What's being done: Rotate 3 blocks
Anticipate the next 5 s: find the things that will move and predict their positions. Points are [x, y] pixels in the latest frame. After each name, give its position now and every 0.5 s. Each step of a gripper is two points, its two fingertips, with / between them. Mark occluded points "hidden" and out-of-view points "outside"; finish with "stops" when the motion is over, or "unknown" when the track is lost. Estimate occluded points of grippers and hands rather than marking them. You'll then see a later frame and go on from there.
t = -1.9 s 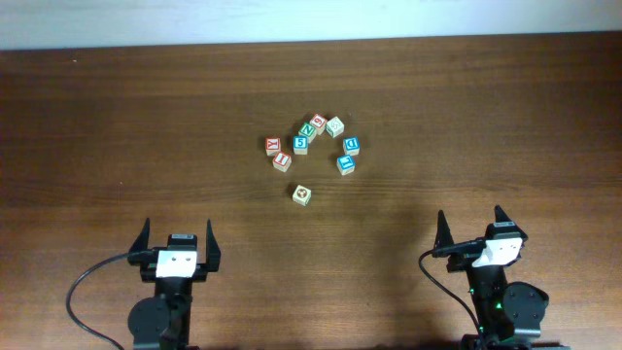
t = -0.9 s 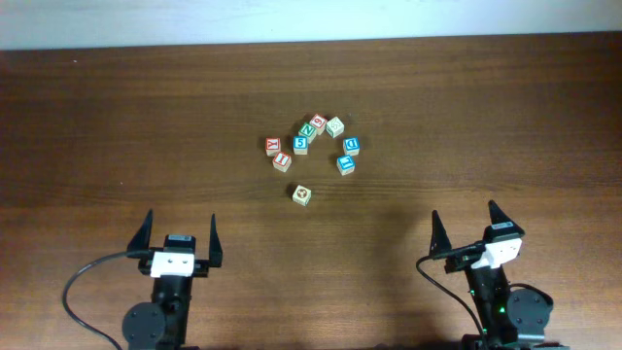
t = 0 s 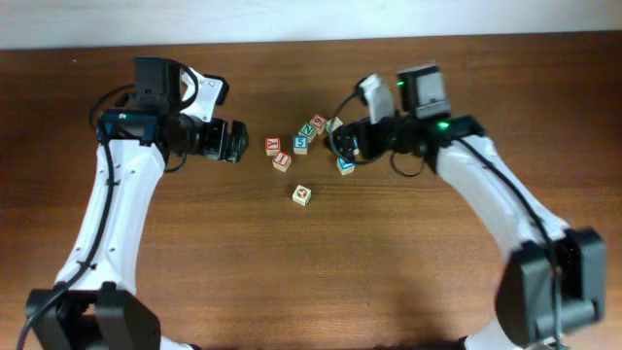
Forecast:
blue letter L block: [345, 164] [345, 165] [356, 206] [355, 206] [354, 207] [355, 207] [369, 205] stops
soccer ball picture block: [301, 195] [301, 195] [301, 195] [301, 195] [302, 196] [331, 205] [347, 202] stops
blue letter D block: [351, 146] hidden hidden hidden [351, 146] hidden hidden hidden [351, 146] [341, 164] [333, 192]
robot's right gripper: [329, 141]/[360, 126] [333, 160]/[354, 154] [357, 173]/[365, 173] [343, 200]/[367, 201] [291, 187]/[314, 190] [326, 201]/[336, 201] [345, 197]/[355, 196] [336, 198]/[356, 199] [341, 134]/[360, 131] [344, 144]/[356, 143] [320, 197]/[332, 194]

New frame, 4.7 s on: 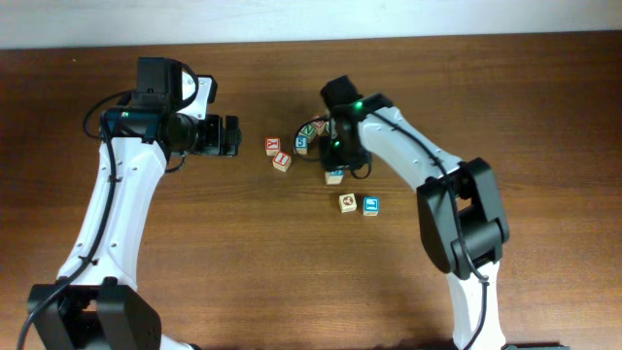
blue letter L block: [370, 205] [370, 205] [370, 205] [370, 205] [365, 204] [351, 201] [348, 200] [348, 200] [348, 200] [344, 201] [339, 203]
soccer ball picture block: [347, 203] [349, 202] [354, 203] [354, 203] [349, 202] [336, 201] [333, 200] [333, 200] [333, 200] [330, 201] [325, 201]
blue letter D block: [333, 175] [333, 203] [337, 202] [334, 201] [330, 201] [321, 201] [319, 201] [319, 202] [319, 202] [315, 202] [310, 201]
robot's left gripper: [193, 136]/[239, 137] [193, 136]/[239, 137] [193, 136]/[239, 137] [193, 136]/[239, 137] [193, 135]/[240, 137] [193, 135]/[240, 137] [193, 135]/[240, 137] [193, 135]/[240, 137] [193, 135]/[240, 137] [247, 144]/[247, 144] [285, 174]/[285, 174]
robot's right gripper: [326, 164]/[337, 163] [326, 193]/[338, 191] [329, 190]/[341, 188] [331, 174]/[354, 171] [378, 206]/[391, 207] [354, 201]/[371, 200] [312, 183]/[312, 183] [315, 188]/[315, 188] [365, 141]/[369, 140] [364, 194]/[365, 194] [355, 201]/[355, 201]

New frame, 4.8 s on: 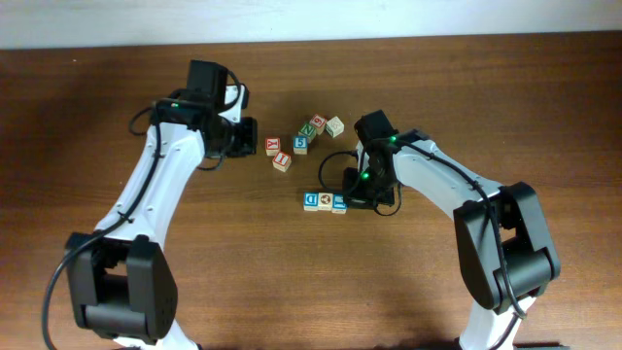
blue letter L block: [339, 203] [339, 203] [340, 204] [341, 204] [335, 202] [321, 194] [320, 200] [319, 202] [320, 202] [315, 198] [304, 192]
soccer ball picture block: [325, 201] [325, 201] [326, 201] [326, 201] [320, 200] [307, 195] [305, 199] [304, 200] [306, 200] [303, 198] [296, 195]
blue letter D block: [310, 201] [310, 201] [311, 201] [311, 201] [306, 200] [294, 198] [291, 199] stops
robot's left gripper: [250, 145]/[250, 145] [293, 192]/[293, 192] [304, 197]/[304, 197] [305, 200]/[305, 200] [304, 200]/[304, 200] [291, 199]/[291, 199] [285, 203]/[285, 203] [275, 202]/[275, 202] [287, 200]/[287, 200] [283, 198]/[283, 198] [279, 198]/[279, 198]
robot's right gripper: [348, 203]/[349, 203] [352, 203]/[352, 203] [352, 203]/[352, 203] [348, 204]/[348, 204] [346, 200]/[346, 200] [326, 191]/[326, 191] [327, 199]/[327, 199] [334, 202]/[334, 202] [332, 203]/[332, 203] [323, 195]/[324, 195] [305, 190]/[305, 190]

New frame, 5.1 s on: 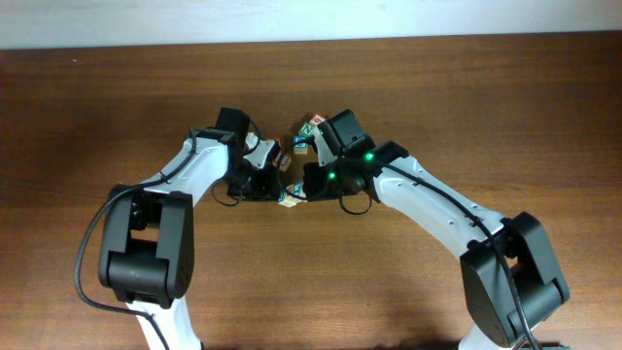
robot's left gripper: [279, 198]/[279, 198] [282, 198]/[282, 198] [284, 196]/[284, 196] [246, 152]/[246, 152] [245, 150]/[245, 150] [135, 105]/[190, 96] [133, 107]/[192, 96] [134, 108]/[193, 97] [134, 107]/[193, 97] [144, 101]/[204, 106] [173, 215]/[226, 226]
robot's right gripper: [304, 189]/[304, 189] [297, 187]/[297, 187] [290, 185]/[290, 185] [290, 184]/[290, 184] [286, 174]/[286, 174] [412, 180]/[466, 169] [471, 203]/[542, 194] [453, 199]/[509, 193] [436, 213]/[486, 209] stops

